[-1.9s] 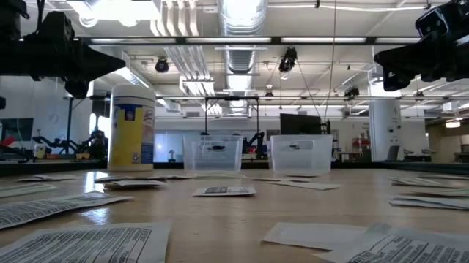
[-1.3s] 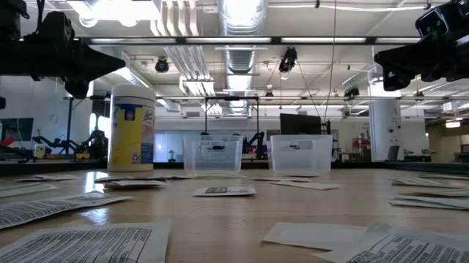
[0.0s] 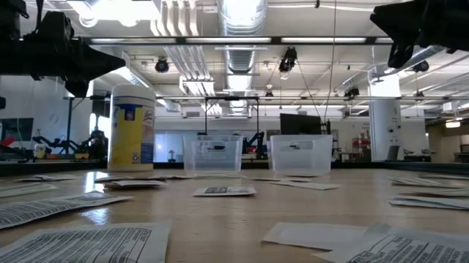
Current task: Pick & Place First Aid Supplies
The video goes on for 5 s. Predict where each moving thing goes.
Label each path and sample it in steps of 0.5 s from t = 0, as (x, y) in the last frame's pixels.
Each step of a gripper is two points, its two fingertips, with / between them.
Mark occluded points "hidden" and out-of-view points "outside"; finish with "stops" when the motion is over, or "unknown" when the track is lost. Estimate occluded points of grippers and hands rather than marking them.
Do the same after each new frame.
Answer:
long bandage wrapper: (427, 183) (427, 183) (427, 183) (427, 183) (427, 183) (427, 183) (427, 183) (427, 183) (427, 182) (422, 178) (390, 151)
robot's right gripper: (371, 14)/(368, 20) (370, 25)/(370, 40) (382, 67)/(386, 78) (398, 106)/(407, 115) (405, 144)/(416, 148) (407, 173)/(416, 172) (409, 184)/(416, 182) (413, 185)/(417, 184) (415, 179)/(416, 179) (410, 174)/(410, 174) (380, 141)/(380, 141)

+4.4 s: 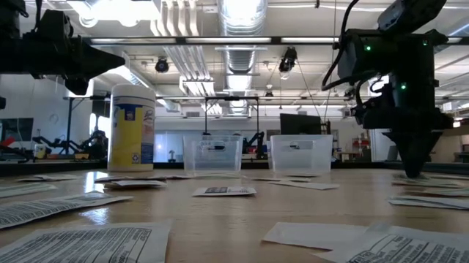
long bandage wrapper: (427, 181) (403, 164) (339, 99) (310, 99) (289, 105) (295, 134) (297, 146) (303, 150) (303, 168) stops
robot's left gripper: (126, 68)/(126, 68) (126, 68)/(126, 68) (126, 67)/(126, 67) (126, 67)/(126, 67) (126, 67)/(126, 67) (126, 66)/(126, 66) (126, 66)/(126, 66) (126, 65)/(126, 65) (126, 65)/(126, 65) (125, 57)/(125, 50) (127, 47)/(126, 38)
robot's right gripper: (413, 176)/(413, 176) (389, 151)/(389, 151) (336, 90)/(336, 90) (302, 63)/(302, 63) (291, 106)/(291, 106) (292, 132)/(292, 132) (296, 140)/(296, 140) (301, 143)/(302, 143) (296, 129)/(300, 130) (302, 88)/(305, 91) (309, 93)/(311, 96)

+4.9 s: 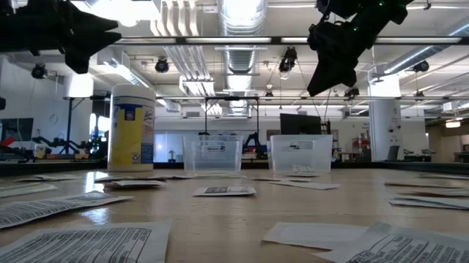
robot's left gripper: (126, 44)/(124, 35) (126, 66)/(124, 58) (108, 88)/(105, 79) (71, 119)/(72, 112) (112, 131)/(112, 127) (118, 149)/(111, 149) (123, 163)/(117, 169) (121, 174)/(116, 182) (115, 180)/(112, 186) (104, 190)/(103, 191) (113, 180)/(113, 180)

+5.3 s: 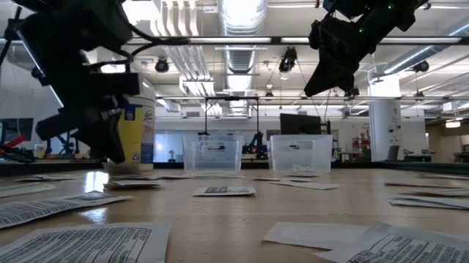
small white wipe packet: (122, 169) (128, 176) (128, 176) (128, 176) (129, 175) (130, 174) stops
robot's left gripper: (122, 158)/(122, 158) (127, 139)/(127, 139) (123, 155)/(118, 160) (119, 173)/(113, 181) (116, 177)/(112, 183) (115, 177)/(115, 178) (125, 166)/(125, 166) (129, 142)/(128, 143) (125, 151)/(129, 154) (121, 167)/(127, 169) (116, 179)/(121, 182)

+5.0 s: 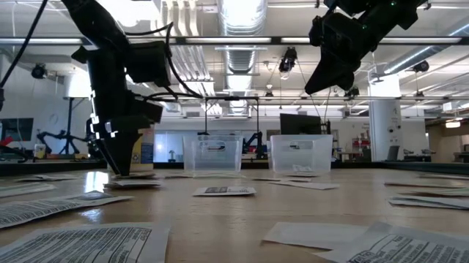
small white wipe packet: (133, 175) (133, 175) (136, 158) (180, 132) (215, 111) (215, 125) (213, 167) stops
robot's left gripper: (116, 179)/(121, 182) (118, 180)/(119, 181) (132, 157)/(132, 157) (198, 98)/(199, 98) (207, 114)/(208, 114) (209, 116)/(212, 116) (196, 96)/(200, 96) (195, 79)/(197, 78) (172, 92)/(173, 90) (164, 104)/(165, 101) (165, 104)/(166, 101)
robot's right gripper: (306, 91)/(307, 93) (306, 91)/(307, 93) (306, 91)/(307, 93) (306, 91)/(307, 93) (307, 92)/(308, 94) (318, 94)/(318, 96) (329, 79)/(328, 81) (387, 80)/(385, 85) (431, 93)/(431, 97) (445, 116)/(447, 120) (434, 130)/(440, 139)

